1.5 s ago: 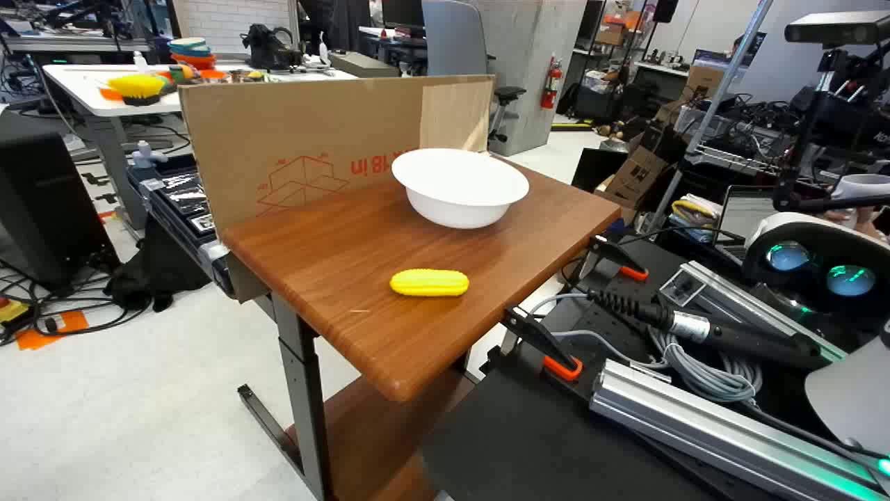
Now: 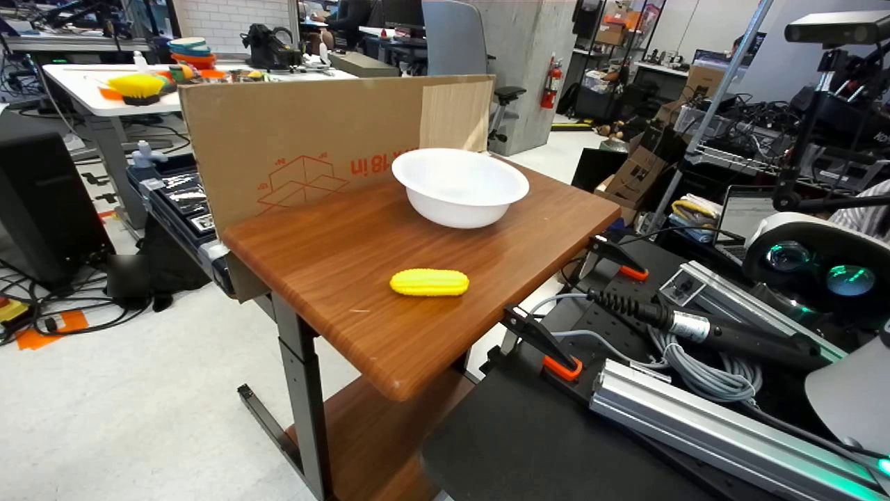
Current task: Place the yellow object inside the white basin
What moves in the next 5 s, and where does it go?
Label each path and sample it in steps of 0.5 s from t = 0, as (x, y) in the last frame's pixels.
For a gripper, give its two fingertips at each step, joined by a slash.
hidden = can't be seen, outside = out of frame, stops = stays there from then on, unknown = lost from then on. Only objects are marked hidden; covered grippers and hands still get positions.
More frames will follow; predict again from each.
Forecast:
yellow toy corn cob: (430, 283) (430, 283) (430, 283) (430, 283) (430, 283) (430, 283) (430, 283) (433, 278) (436, 273) (429, 263) (424, 189)
gripper: (579, 22)/(581, 34) (509, 89)/(532, 112) (470, 141)/(506, 172) (452, 169)/(474, 209) (451, 194)/(461, 236) (433, 210)/(434, 255) (411, 214)/(408, 260) (414, 231)/(411, 279) (448, 256)/(447, 299) (427, 259)/(425, 276) (387, 220)/(382, 236)

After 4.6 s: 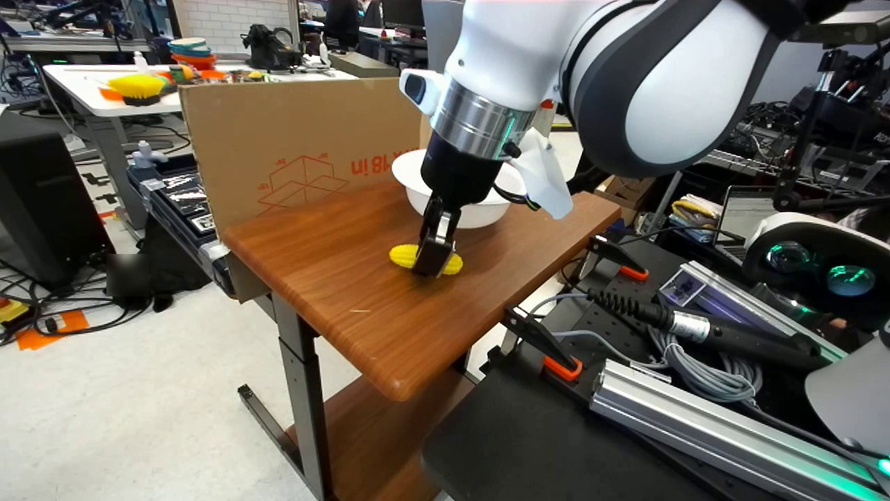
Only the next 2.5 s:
yellow toy corn cob: (426, 260) (423, 171) (421, 82) (482, 91) (468, 146) (455, 199)
gripper: (420, 257)/(418, 274) (380, 198)/(373, 214) (419, 86)/(408, 93) (484, 90)/(474, 95) (462, 146)/(452, 154) (462, 172)/(443, 187)

